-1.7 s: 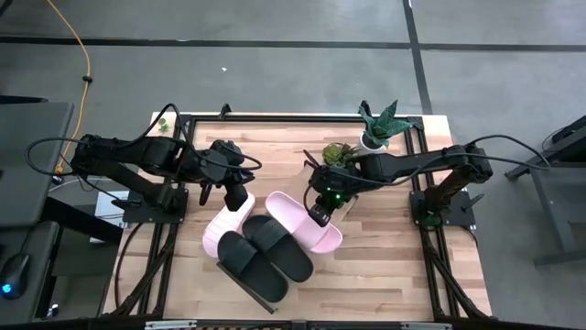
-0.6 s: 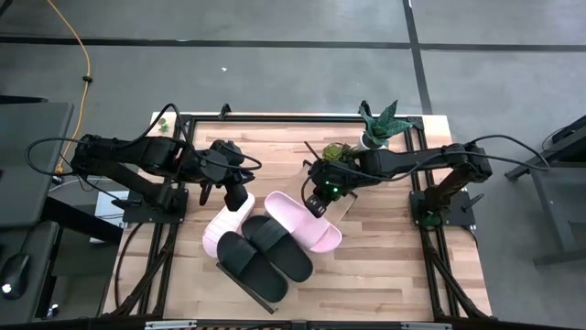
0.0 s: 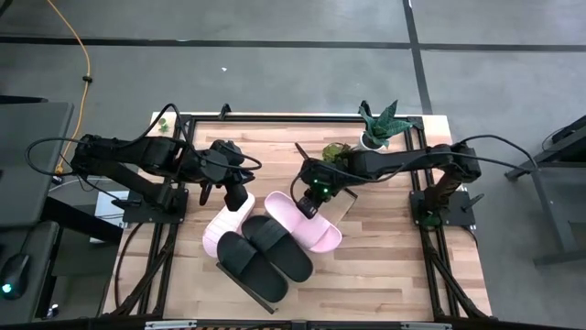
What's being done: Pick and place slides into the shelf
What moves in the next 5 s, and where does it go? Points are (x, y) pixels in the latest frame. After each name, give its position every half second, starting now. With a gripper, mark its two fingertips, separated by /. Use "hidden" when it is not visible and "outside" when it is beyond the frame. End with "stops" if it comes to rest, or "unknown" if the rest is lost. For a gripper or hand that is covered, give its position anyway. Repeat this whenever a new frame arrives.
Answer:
robot's left gripper: (253, 175)/(254, 177) (253, 175)/(254, 177) (253, 175)/(254, 177) (240, 175)/(241, 177) (214, 168)/(217, 171) (204, 189)/(210, 192) (203, 209)/(209, 211) (198, 222)/(204, 223) (195, 224)/(201, 225) (189, 211)/(194, 212) (201, 220)/(205, 220)
robot's right gripper: (303, 202)/(303, 202) (301, 205)/(301, 205) (298, 204)/(298, 204) (299, 200)/(299, 200) (308, 185)/(308, 184) (314, 183)/(318, 178) stops

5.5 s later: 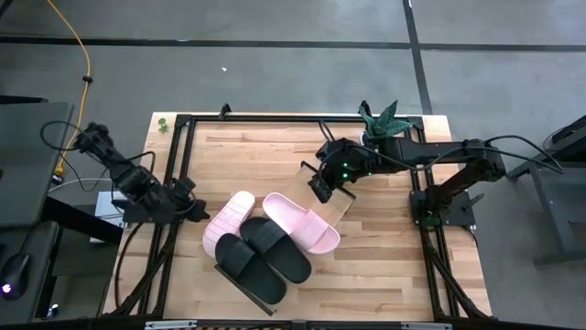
robot's left gripper: (204, 216)/(209, 217) (206, 213)/(211, 215) (213, 216)/(217, 218) (214, 210)/(219, 212) (214, 203)/(223, 205) (220, 201)/(230, 204) (226, 206)/(235, 209) (229, 208)/(237, 210) (231, 208)/(235, 210) stops

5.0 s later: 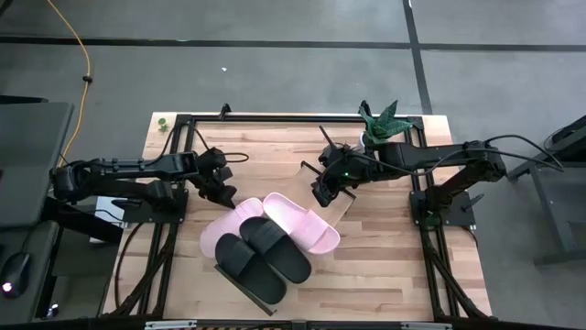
robot's left gripper: (234, 208)/(234, 208) (234, 207)/(234, 207) (234, 201)/(237, 203) (224, 207)/(230, 210) (218, 197)/(223, 197) (209, 192)/(210, 192) (217, 203)/(218, 203) (221, 213)/(221, 213) (216, 234)/(216, 233) (217, 251)/(217, 250) (215, 249)/(215, 249)
robot's right gripper: (312, 186)/(316, 181) (312, 186)/(316, 181) (312, 183)/(317, 179) (312, 181)/(317, 177) (312, 181)/(317, 177) (312, 185)/(316, 179) (315, 190)/(318, 184) (320, 200)/(321, 193) stops

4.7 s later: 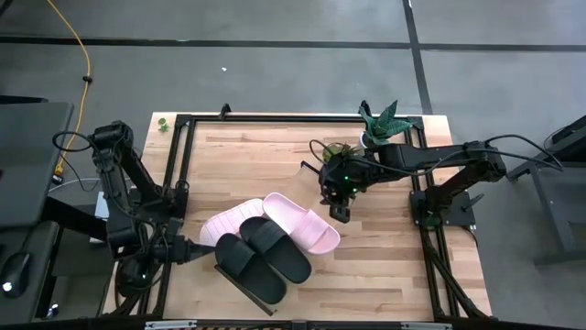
robot's left gripper: (216, 249)/(216, 249) (216, 246)/(216, 246) (220, 228)/(220, 228) (229, 210)/(229, 210) (219, 208)/(219, 208) (188, 237)/(188, 237) (182, 247)/(182, 247) (191, 234)/(191, 234) (191, 242)/(191, 242) (194, 246)/(195, 246) (197, 257)/(197, 259)
robot's right gripper: (321, 204)/(321, 197) (320, 200)/(322, 194) (319, 199)/(322, 193) (320, 201)/(321, 194) (320, 202)/(321, 195) (312, 187)/(316, 181) (309, 173)/(314, 169) (314, 175)/(319, 170) (316, 171)/(321, 166) stops

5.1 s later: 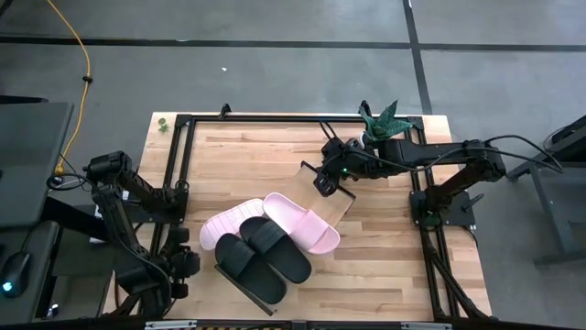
robot's left gripper: (197, 255)/(197, 260) (203, 246)/(204, 262) (207, 246)/(208, 259) (211, 247)/(211, 259) (209, 240)/(210, 251) (210, 240)/(212, 251) (209, 235)/(211, 246) (206, 229)/(208, 240) (207, 231)/(208, 236) (201, 227)/(201, 229) (200, 233)/(201, 235)

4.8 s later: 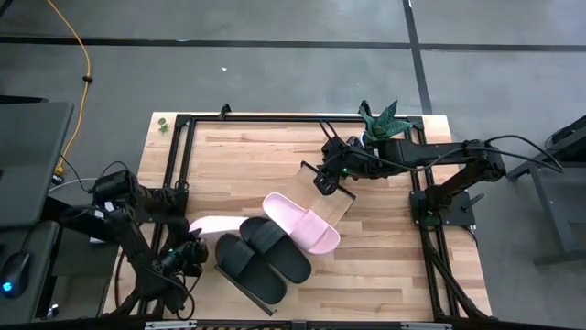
pink slide sandal: (223, 228) (223, 230) (226, 225) (231, 215) (235, 197) (237, 164) (230, 124) (241, 104) (271, 111) (294, 116) (304, 122)
robot's left gripper: (201, 230)/(201, 232) (200, 232)/(200, 234) (200, 228)/(201, 230) (203, 215)/(204, 217) (207, 194)/(207, 196) (206, 167)/(207, 169) (197, 131)/(199, 133) (211, 130)/(212, 131) (247, 142)/(248, 143) (274, 151)/(275, 153) (286, 160)/(286, 161)
robot's right gripper: (317, 167)/(322, 162) (317, 167)/(322, 162) (316, 167)/(321, 162) (316, 167)/(321, 162) (316, 166)/(321, 161) (317, 164)/(322, 159) (298, 170)/(302, 164) (312, 167)/(317, 160) (340, 174)/(343, 166) (337, 176)/(337, 171) (329, 172)/(327, 162)

